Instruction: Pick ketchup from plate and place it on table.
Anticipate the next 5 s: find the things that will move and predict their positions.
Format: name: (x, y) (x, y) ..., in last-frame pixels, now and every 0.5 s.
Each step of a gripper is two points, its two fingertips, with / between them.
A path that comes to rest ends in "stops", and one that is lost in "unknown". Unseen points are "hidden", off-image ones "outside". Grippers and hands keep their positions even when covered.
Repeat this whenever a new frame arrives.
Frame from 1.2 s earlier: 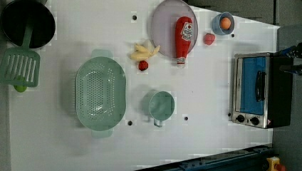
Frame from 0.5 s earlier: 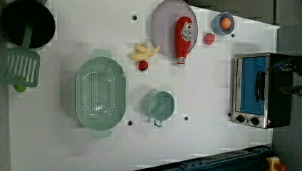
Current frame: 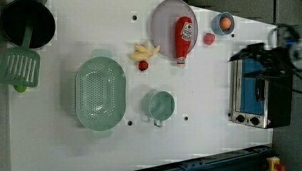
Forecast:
red ketchup bottle: (184, 40) (184, 40) (184, 40) (183, 39) (183, 38) (188, 38) (212, 43) (245, 57) (236, 74) (212, 90) (200, 94)
black robot gripper: (229, 60)/(244, 76) (207, 55)/(223, 63) (191, 48)/(207, 52) (179, 41)/(194, 45) (174, 39)/(187, 42) (177, 38)/(188, 40) (201, 43)/(211, 45) (232, 54)/(241, 57) (223, 72)/(233, 76) (202, 86)/(212, 93) (198, 86)/(211, 96)

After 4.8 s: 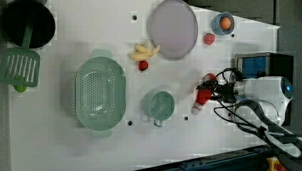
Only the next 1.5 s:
red ketchup bottle: (205, 93) (195, 95) stops
black robot gripper: (197, 88)/(209, 98) (207, 80)/(221, 92) (243, 67)/(256, 83) (279, 66)/(290, 83)

